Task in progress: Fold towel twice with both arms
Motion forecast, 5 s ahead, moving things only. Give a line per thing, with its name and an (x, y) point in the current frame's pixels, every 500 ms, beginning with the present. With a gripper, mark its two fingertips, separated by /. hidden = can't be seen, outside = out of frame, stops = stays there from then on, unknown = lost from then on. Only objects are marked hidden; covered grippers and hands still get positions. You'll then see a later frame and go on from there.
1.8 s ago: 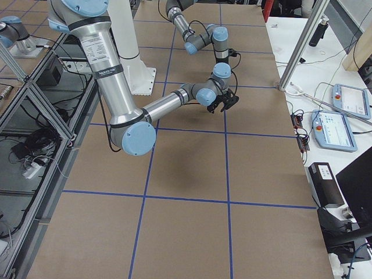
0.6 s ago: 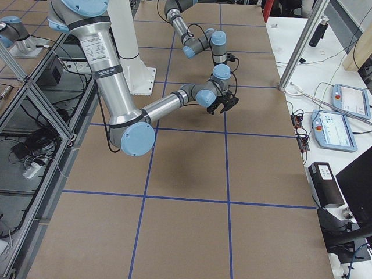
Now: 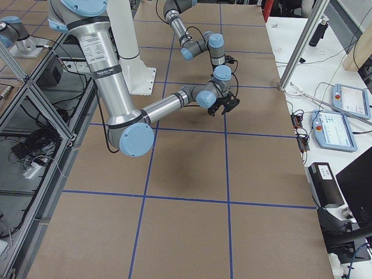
robot's left gripper: (221, 88)/(222, 89) (219, 82)/(228, 85) (216, 67)/(226, 69) (215, 55)/(225, 57) (215, 52)/(225, 53) (215, 51)/(225, 52) (215, 51)/(225, 52) (220, 55)/(229, 57) (224, 71)/(232, 72) (224, 81)/(232, 83) (224, 84)/(232, 86)
robot's right gripper: (224, 106)/(213, 115) (226, 105)/(215, 114) (230, 93)/(219, 101) (233, 81)/(222, 90) (229, 75)/(217, 82) (221, 76)/(209, 82) (220, 76)/(209, 82) (225, 80)/(213, 85) (233, 91)/(220, 97) (234, 97)/(221, 104) (234, 99)/(221, 106)

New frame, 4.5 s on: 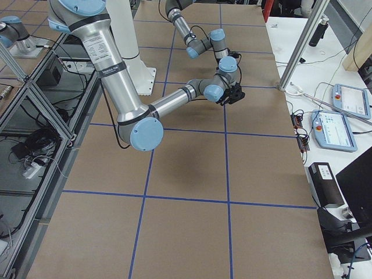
robot's left gripper: (224, 81)/(232, 83) (224, 84)/(232, 86) (225, 82)/(234, 84) (220, 78)/(228, 81) (215, 79)/(223, 82) (215, 79)/(223, 83) (217, 69)/(225, 72) (218, 57)/(226, 58) (219, 52)/(227, 53) stops
robot's right gripper: (234, 97)/(221, 104) (235, 99)/(221, 106) (235, 99)/(222, 106) (237, 99)/(223, 106) (237, 99)/(223, 106) (237, 98)/(223, 105) (237, 94)/(223, 101) (231, 79)/(218, 84) (226, 70)/(213, 74) (218, 75)/(206, 79) (215, 80)/(205, 83)

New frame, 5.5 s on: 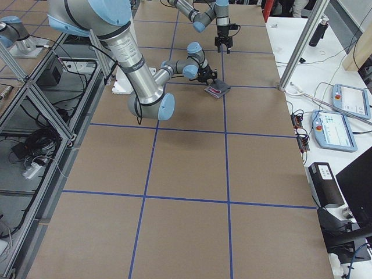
robot's left gripper: (219, 52)/(228, 53) (219, 52)/(228, 53) (219, 52)/(227, 53) (219, 52)/(227, 53) (219, 52)/(227, 53) (219, 52)/(227, 53) (221, 49)/(230, 50) (222, 33)/(226, 35) (215, 16)/(214, 20) (212, 1)/(210, 7) outside/(208, 2)
robot's right gripper: (214, 82)/(208, 84) (214, 83)/(212, 84) (213, 83)/(213, 83) (211, 84)/(211, 84) (213, 85)/(213, 85) (217, 84)/(212, 86) (222, 85)/(216, 88) (221, 94)/(209, 103) (219, 117)/(212, 130) (217, 151)/(216, 169) (216, 170)/(218, 189)

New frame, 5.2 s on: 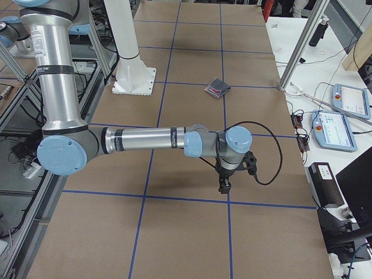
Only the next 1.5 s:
robot's right gripper: (218, 170)/(221, 189) (222, 164)/(226, 183) stops

